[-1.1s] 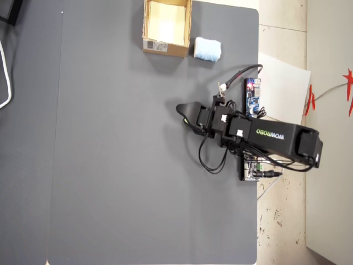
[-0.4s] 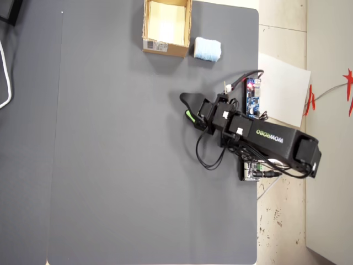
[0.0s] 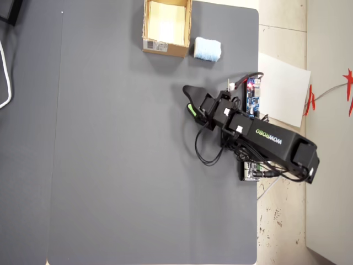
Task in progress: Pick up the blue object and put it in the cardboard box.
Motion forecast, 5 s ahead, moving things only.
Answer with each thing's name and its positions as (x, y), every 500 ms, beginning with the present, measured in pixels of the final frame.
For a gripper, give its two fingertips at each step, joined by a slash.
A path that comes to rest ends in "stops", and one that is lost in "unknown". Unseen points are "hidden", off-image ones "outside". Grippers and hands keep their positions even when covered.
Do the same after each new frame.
light blue yarn spool: (207, 49) (207, 49) (207, 49) (207, 49) (207, 49) (207, 49) (208, 47) (209, 39) (200, 33) (176, 20) (164, 24)
black robot gripper: (184, 87)/(188, 104) (189, 73)/(192, 93) (198, 60)/(199, 86) (204, 48)/(204, 75) (208, 36)/(205, 64) (207, 40)/(206, 60) (208, 38)/(207, 59) (210, 26)/(209, 49) (201, 18)/(201, 42) (185, 7)/(186, 31) (178, 14)/(178, 36)

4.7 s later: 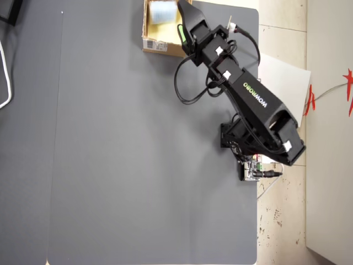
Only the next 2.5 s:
light blue yarn spool: (163, 12) (164, 32) stops
black robot gripper: (179, 1)/(180, 25) (176, 23)/(178, 44) (174, 70)/(178, 83) (171, 118)/(178, 122) (172, 128)/(179, 131) (173, 129)/(180, 131)

